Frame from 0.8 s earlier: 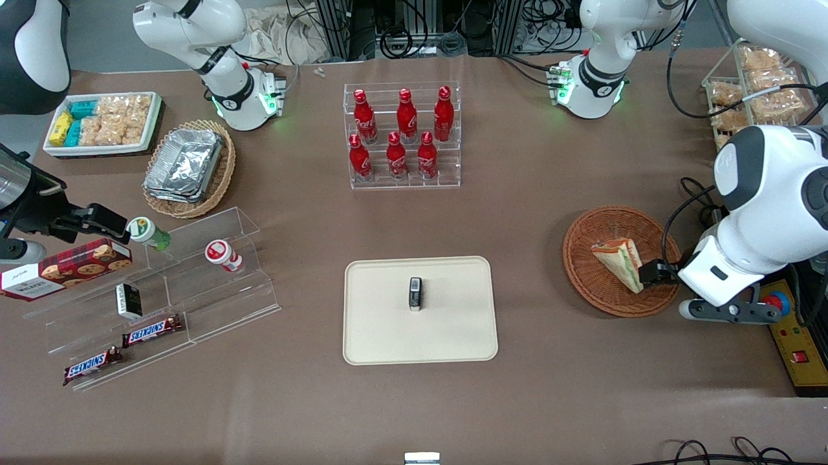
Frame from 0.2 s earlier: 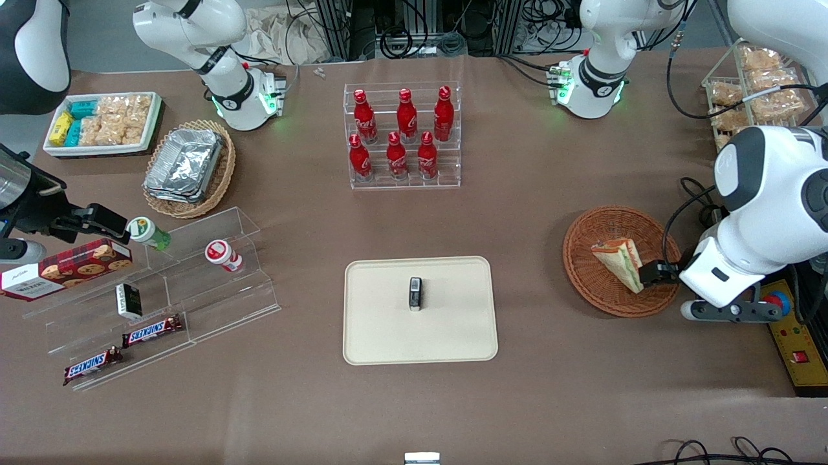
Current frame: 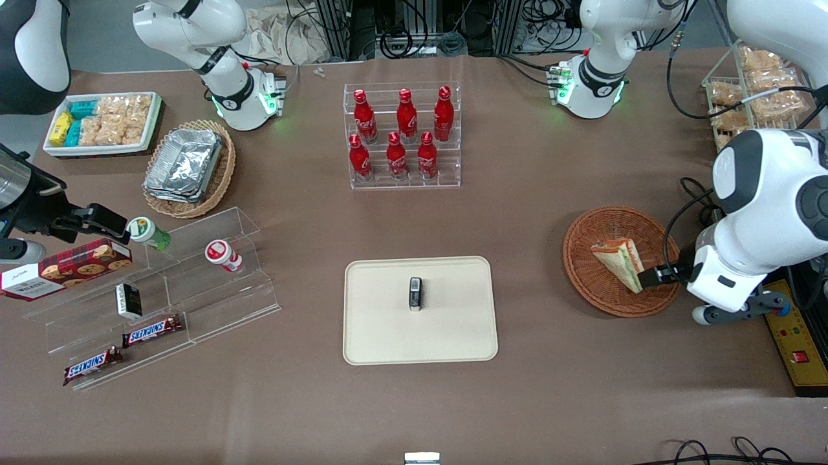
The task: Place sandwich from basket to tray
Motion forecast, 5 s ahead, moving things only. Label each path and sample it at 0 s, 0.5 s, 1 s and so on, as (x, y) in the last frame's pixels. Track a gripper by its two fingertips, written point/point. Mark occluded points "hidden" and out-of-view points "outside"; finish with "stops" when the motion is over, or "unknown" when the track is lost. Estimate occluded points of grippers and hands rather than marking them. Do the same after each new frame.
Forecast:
wrapped triangular sandwich: (621, 262) (621, 262) (621, 262) (621, 262) (621, 262) (621, 262) (628, 257) (661, 253) (621, 258) (543, 262) (511, 274)
gripper: (645, 285)/(689, 274) (638, 287)/(669, 261) (633, 279)/(655, 251) (627, 271)/(645, 243) (623, 266)/(640, 238) (619, 269)/(633, 243) (626, 262)/(631, 254) (657, 251)/(662, 246) (621, 257)/(628, 254) (534, 252)/(541, 252) (495, 264)/(501, 264)

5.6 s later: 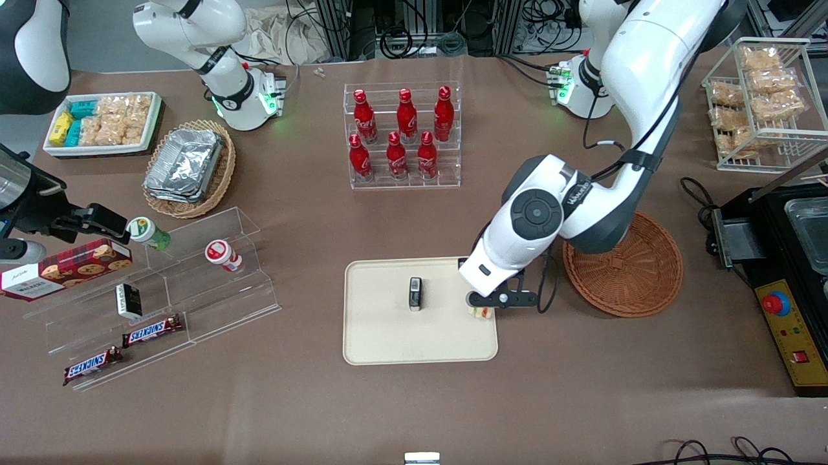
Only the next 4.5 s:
gripper: (478, 277)/(485, 277) (477, 287)/(484, 286) (480, 296)/(486, 295) (475, 296)/(488, 294) (469, 303)/(505, 299) (478, 305)/(516, 300) (527, 299)/(571, 293) (594, 303)/(640, 290) (616, 266)/(665, 257) (652, 199)/(706, 202)

